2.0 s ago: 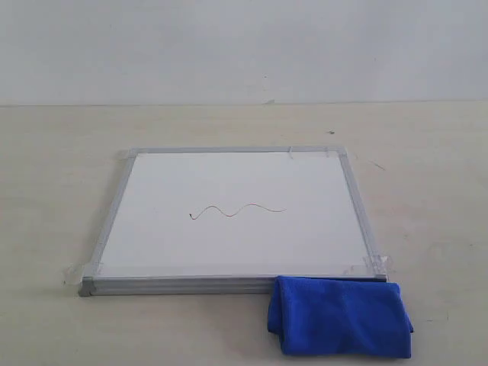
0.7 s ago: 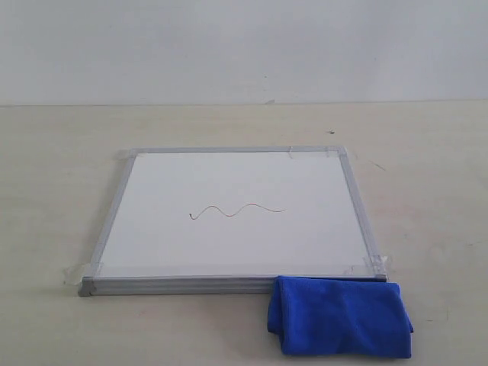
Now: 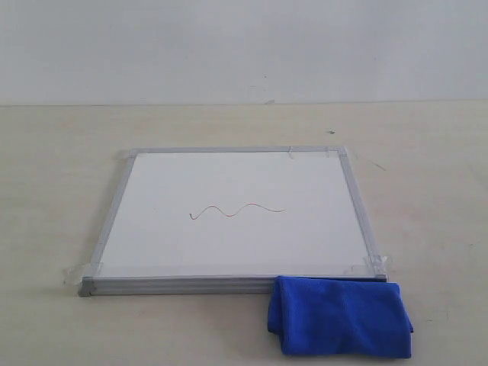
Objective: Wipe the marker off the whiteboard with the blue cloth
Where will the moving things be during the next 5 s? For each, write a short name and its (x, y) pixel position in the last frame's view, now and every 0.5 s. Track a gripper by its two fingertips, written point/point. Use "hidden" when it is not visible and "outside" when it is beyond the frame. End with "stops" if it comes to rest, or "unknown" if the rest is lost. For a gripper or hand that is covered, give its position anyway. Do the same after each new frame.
blue cloth: (340, 316) (340, 316) (340, 316) (340, 316) (340, 316) (340, 316) (340, 316) (340, 316) (340, 316) (312, 268) (303, 227)
robot's right gripper: outside outside (397, 217)/(398, 212) (381, 343)/(373, 278) (374, 341)/(360, 275) (351, 350)/(338, 286) (328, 338)/(318, 273) (331, 351)/(323, 281) (331, 359)/(324, 292) (320, 324)/(322, 314) (281, 170)/(287, 164)

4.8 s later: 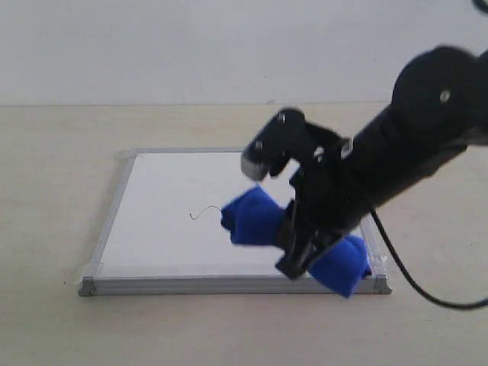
blue cloth: (296, 239) (313, 209) (308, 192) (282, 203) (255, 217) (298, 206) (269, 213) (273, 202) (253, 207) (215, 217) (239, 203)
robot's right gripper: (278, 249)/(282, 241) (296, 176)/(303, 171) (291, 189)/(298, 185) (282, 206)/(288, 202) (239, 222)/(245, 218) (239, 237)/(244, 233) (279, 206)/(285, 203) (192, 225)/(199, 221) (233, 210)/(239, 207) (247, 197)/(253, 194) (176, 225)/(182, 222)

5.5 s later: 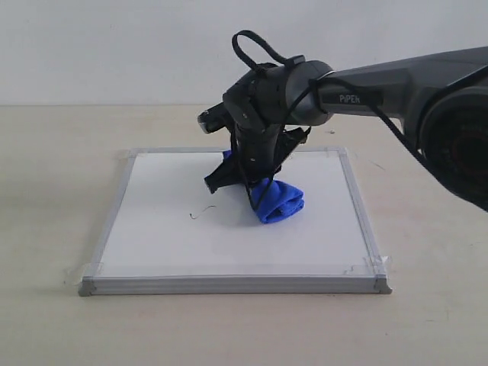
blue cloth: (264, 188) (262, 190) (257, 192) (239, 196) (174, 225) (306, 180) (381, 191) (388, 198) (385, 199) (387, 197) (383, 196)
robot's right gripper: (246, 187)/(252, 183) (172, 221)/(177, 217) (228, 203)/(233, 199) (219, 200)/(225, 195) (155, 234)/(161, 230) (266, 183)/(272, 179) (374, 183)/(382, 182) (368, 190)/(376, 189) (355, 192)/(388, 186) (359, 190)/(391, 179) (361, 177)/(386, 170)

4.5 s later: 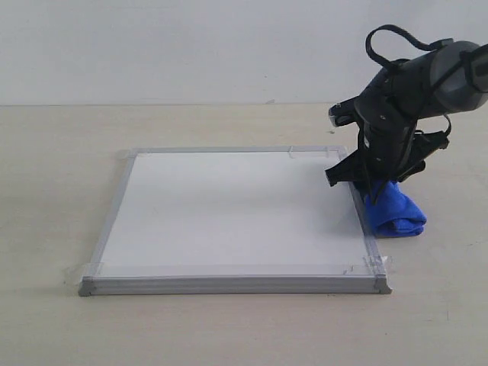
robot's right gripper: (359, 190)/(391, 179) (361, 177)/(386, 170) (364, 193)/(364, 193) (383, 143)/(383, 143) (457, 155)/(457, 155) outside outside outside outside outside outside

